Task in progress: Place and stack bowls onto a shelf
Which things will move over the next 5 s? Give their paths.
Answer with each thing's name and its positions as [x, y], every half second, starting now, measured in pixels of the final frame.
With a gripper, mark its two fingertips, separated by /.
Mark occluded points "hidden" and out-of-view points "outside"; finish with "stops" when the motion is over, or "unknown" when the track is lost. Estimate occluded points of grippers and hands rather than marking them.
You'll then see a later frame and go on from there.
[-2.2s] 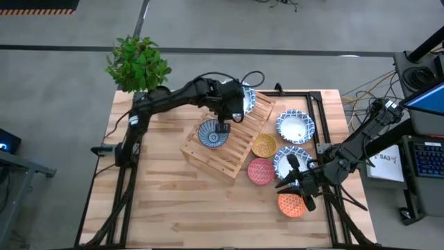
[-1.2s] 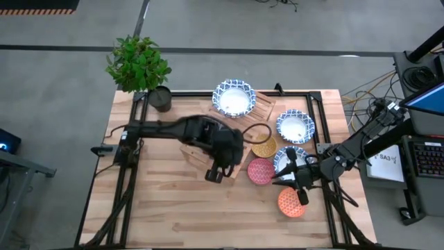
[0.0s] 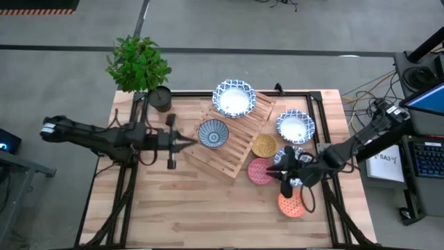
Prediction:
pink bowl: [261, 171] [261, 171] [261, 171] [261, 171] [259, 170] [258, 159] [251, 141] [233, 134] [214, 128] [213, 131] [213, 131]
robot's right gripper: [265, 173]/[266, 170] [259, 178]/[261, 169] [258, 191]/[259, 183] [257, 185]/[258, 180] [252, 186]/[252, 185] [258, 178]/[258, 178] [246, 149]/[246, 149] [229, 134]/[229, 134] [220, 143]/[220, 143] [219, 146]/[219, 145] [221, 142]/[219, 137]

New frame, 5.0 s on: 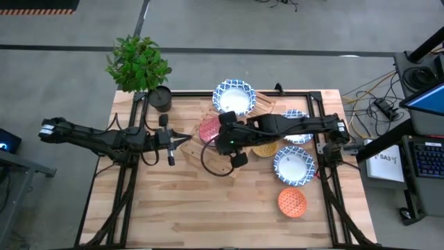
robot's right gripper: [221, 142]/[219, 137] [220, 143]/[220, 140] [222, 143]/[221, 140] [219, 144]/[219, 137] [205, 148]/[205, 148] [200, 147]/[200, 147] [200, 148]/[200, 147] [200, 151]/[200, 151] [226, 165]/[226, 164] [262, 163]/[262, 163] [279, 174]/[279, 174]

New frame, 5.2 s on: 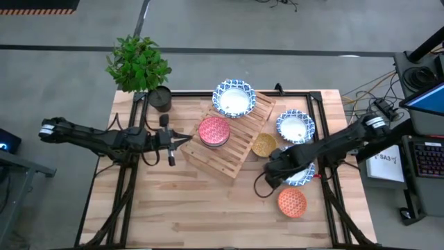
blue and white patterned bowl: [293, 166] [294, 166] [296, 164] [294, 164] [286, 157] [269, 132] [246, 92] [241, 94] [237, 96] [233, 98] [234, 97]
robot's right gripper: [281, 174]/[282, 174] [276, 177]/[281, 172] [280, 175]/[284, 171] [283, 176]/[283, 175] [284, 171]/[284, 171] [269, 134]/[269, 134] [253, 110]/[253, 109] [245, 107]/[245, 106] [243, 108]/[243, 105] [242, 117]/[243, 111] [245, 137]/[246, 132]

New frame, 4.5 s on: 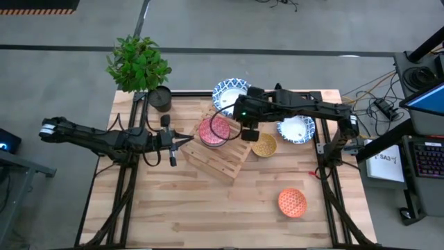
yellow bowl: [264, 145] [264, 145] [264, 145] [264, 145] [264, 145] [264, 145] [265, 146] [264, 146] [268, 149] [262, 141] [249, 133]
robot's right gripper: [242, 117]/[243, 111] [245, 137]/[246, 132] [252, 156]/[254, 151] [259, 160]/[262, 153] [259, 160]/[262, 153] [259, 158]/[261, 154] [260, 158]/[260, 158] [258, 157]/[258, 157] [261, 163]/[261, 163] [259, 162]/[259, 162] [237, 145]/[237, 144]

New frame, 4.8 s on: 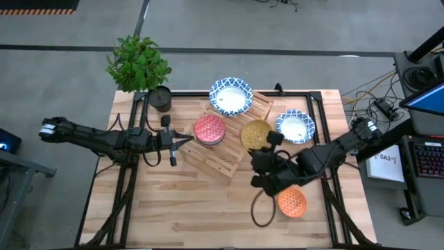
yellow bowl: [257, 135] [237, 130] [218, 126] [207, 123] [209, 123] [209, 124] stops
robot's left gripper: [194, 137]/[194, 137] [186, 132]/[186, 132] [175, 129]/[175, 129] stops
robot's right gripper: [249, 150]/[249, 150] [226, 132]/[226, 132] [208, 135]/[208, 135] [206, 141]/[206, 140] [207, 139]/[207, 138] [207, 139]/[207, 138] [207, 141]/[207, 135] [194, 138]/[194, 135] [186, 127]/[186, 127] [196, 128]/[196, 128] [201, 139]/[201, 139]

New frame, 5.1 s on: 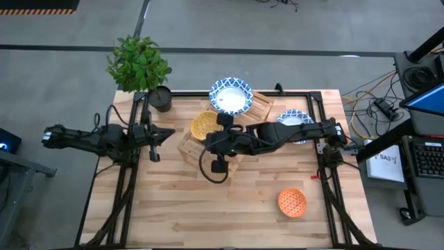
robot's left gripper: [175, 130]/[175, 130] [178, 131]/[178, 131] [179, 131]/[179, 131] [181, 119]/[181, 119] [191, 119]/[191, 119] [194, 120]/[194, 120] [196, 125]/[196, 125] [188, 124]/[188, 124] [187, 134]/[187, 134] stops
robot's right gripper: [204, 140]/[204, 140] [211, 135]/[211, 135] [215, 135]/[215, 135] [230, 125]/[230, 125] [224, 129]/[224, 129] [221, 129]/[221, 129] [219, 127]/[219, 127] [219, 129]/[219, 129] [237, 132]/[237, 132] [282, 134]/[282, 134] [286, 133]/[286, 133]

